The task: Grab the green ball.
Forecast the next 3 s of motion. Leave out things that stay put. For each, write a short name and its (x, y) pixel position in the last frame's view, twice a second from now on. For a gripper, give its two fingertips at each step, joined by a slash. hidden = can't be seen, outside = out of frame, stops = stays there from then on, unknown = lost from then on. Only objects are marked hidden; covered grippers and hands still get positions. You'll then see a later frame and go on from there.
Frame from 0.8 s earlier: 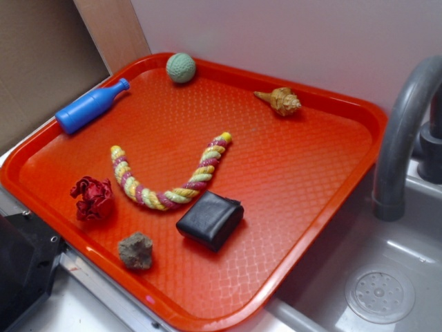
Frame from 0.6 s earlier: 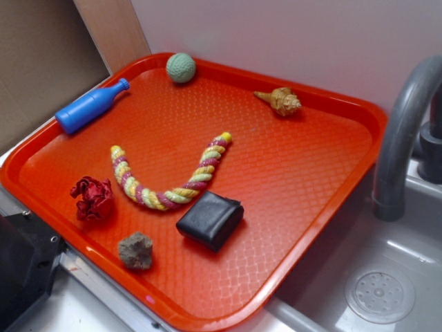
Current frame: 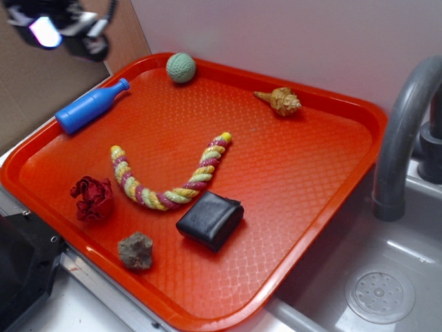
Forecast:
green ball: (181, 68) (181, 68) (181, 68) (181, 69) (181, 70) (145, 45) (86, 1)
robot's right gripper: (53, 47)/(91, 56) (145, 49)/(179, 55) (157, 63)/(190, 69) (159, 69)/(191, 77) (166, 73)/(190, 80) (145, 58)/(167, 63) outside

